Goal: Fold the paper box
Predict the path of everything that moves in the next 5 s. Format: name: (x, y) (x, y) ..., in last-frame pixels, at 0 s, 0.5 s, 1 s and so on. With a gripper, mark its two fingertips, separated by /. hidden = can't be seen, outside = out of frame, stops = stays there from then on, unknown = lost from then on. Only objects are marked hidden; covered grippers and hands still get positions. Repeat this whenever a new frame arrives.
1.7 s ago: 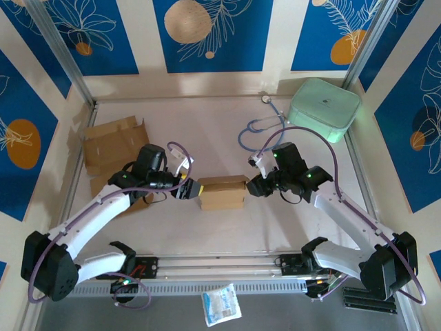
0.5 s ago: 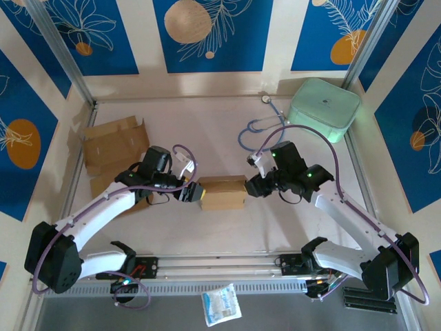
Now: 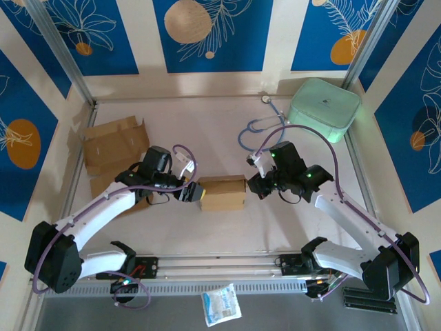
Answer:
robot's left gripper: (195, 185)/(205, 192) (194, 185)/(204, 192) (194, 185)/(204, 192) (186, 175)/(200, 183) (189, 174)/(200, 179) (194, 177)/(198, 179) (193, 173)/(199, 175) (191, 178)/(199, 183) (196, 180)/(197, 181) (196, 176)/(197, 176) (196, 180)/(196, 180)
robot's right gripper: (249, 184)/(249, 183) (247, 181)/(247, 180) (246, 181)/(246, 181) (247, 181)/(248, 181) (247, 181)/(247, 181) (247, 180)/(247, 180) (247, 181)/(247, 181) (247, 181)/(247, 181) (247, 181)/(247, 181) (245, 181)/(247, 181) (238, 189)/(251, 189)

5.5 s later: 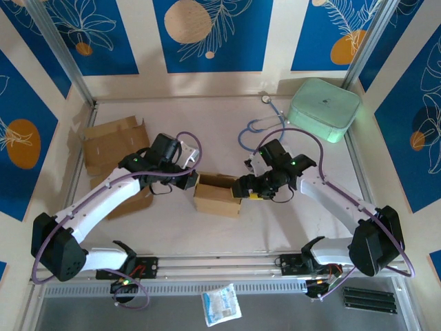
robot's right gripper: (234, 196)/(250, 196) (233, 197)/(247, 197) (232, 197)/(247, 197) (232, 197)/(247, 197) (234, 194)/(250, 195) (244, 191)/(254, 191) (247, 190)/(250, 189) (248, 186)/(248, 186) (245, 185)/(245, 185) (245, 189)/(246, 189) (243, 196)/(244, 196)

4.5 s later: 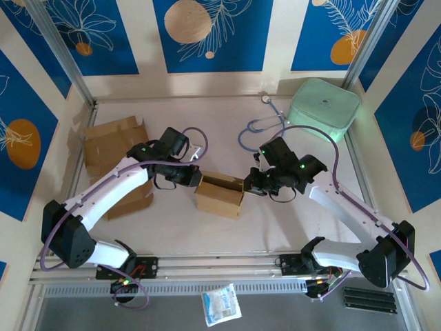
robot's left gripper: (198, 181)/(200, 182) (196, 181)/(201, 183) (190, 176)/(201, 179) (193, 171)/(205, 170) (196, 176)/(203, 175) (196, 177)/(203, 176) (199, 179)/(203, 177) stops
robot's right gripper: (245, 189)/(246, 189) (243, 196)/(244, 196) (243, 196)/(243, 196) (243, 196)/(243, 196) (242, 196)/(243, 196) (241, 196)/(243, 197) (242, 198)/(244, 198) (242, 197)/(243, 198) (238, 192)/(248, 194) (245, 178)/(255, 183) (237, 197)/(245, 204)

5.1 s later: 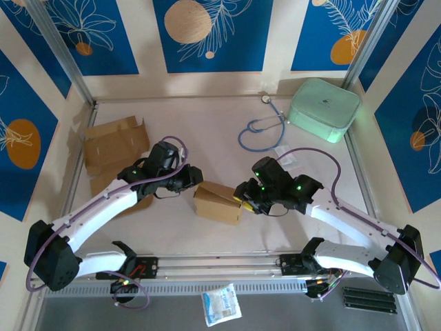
small brown cardboard box: (218, 203) (217, 202) (218, 201) (218, 209) (218, 217) (218, 223) (220, 223) (221, 202) (214, 138) (217, 118) (217, 118)
robot's left gripper: (199, 181)/(204, 179) (186, 185)/(198, 181) (196, 187)/(199, 186) (189, 187)/(202, 183) (197, 193)/(203, 191) (177, 217)/(193, 215) (194, 226)/(209, 222) (202, 207)/(212, 203) (198, 129)/(207, 125) (187, 111)/(208, 107) (138, 110)/(158, 107)
robot's right gripper: (236, 197)/(245, 203) (237, 194)/(244, 201) (238, 194)/(246, 200) (239, 190)/(250, 196) (239, 198)/(244, 200) (244, 228)/(257, 230) (238, 214)/(254, 216) (231, 200)/(242, 202) (221, 125)/(231, 128) (222, 96)/(245, 99) (215, 152)/(239, 147)

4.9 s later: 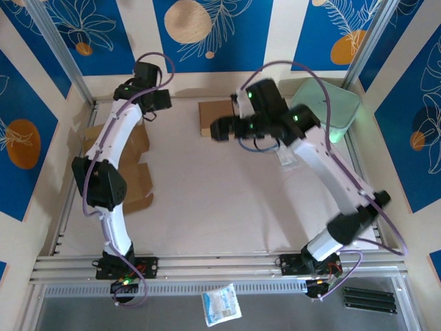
flat cardboard box blank: (118, 166) (125, 169) (131, 173) (144, 177) (167, 183) (189, 190) (208, 193) (219, 192) (227, 193) (232, 187) (236, 185)
robot's left gripper: (143, 105)/(164, 102) (144, 129)/(159, 130) (151, 138)/(151, 138) (168, 147)/(168, 146) (185, 159)/(185, 159) (179, 160)/(186, 153) (146, 139)/(166, 137) (155, 192)/(173, 188) (172, 193)/(173, 192) (183, 161)/(183, 161) (206, 153)/(206, 153)
robot's right gripper: (216, 131)/(240, 128) (229, 176)/(254, 174) (233, 174)/(259, 173) (218, 169)/(242, 165) (190, 175)/(210, 169) (199, 183)/(199, 183) (233, 171)/(233, 171) (238, 175)/(238, 175) (238, 174)/(239, 174) (237, 154)/(249, 140) (237, 166)/(237, 143)

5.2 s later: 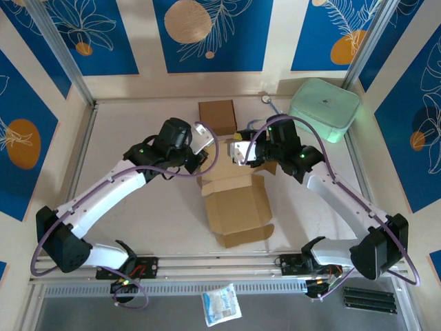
flat cardboard box blank: (236, 188) (235, 183) (232, 180) (228, 177) (226, 177) (228, 176) (232, 175) (238, 179) (239, 189) (240, 185) (240, 182)
robot's left gripper: (206, 152)/(206, 153) (207, 155)/(208, 155) (209, 155)/(209, 155) (210, 147)/(216, 154) (218, 143)/(231, 151) (174, 128)/(190, 127) (186, 161)/(197, 160) (196, 163)/(210, 167) (205, 169)/(212, 169) (221, 179)/(226, 178) (203, 166)/(211, 164)
robot's right gripper: (235, 153)/(235, 139) (237, 148)/(237, 138) (240, 151)/(241, 133) (239, 142)/(239, 140) (239, 136)/(239, 135) (243, 136)/(244, 135) (246, 135)/(246, 134) (247, 137)/(247, 136) (245, 142)/(245, 141) (246, 139)/(246, 139) (249, 139)/(249, 138)

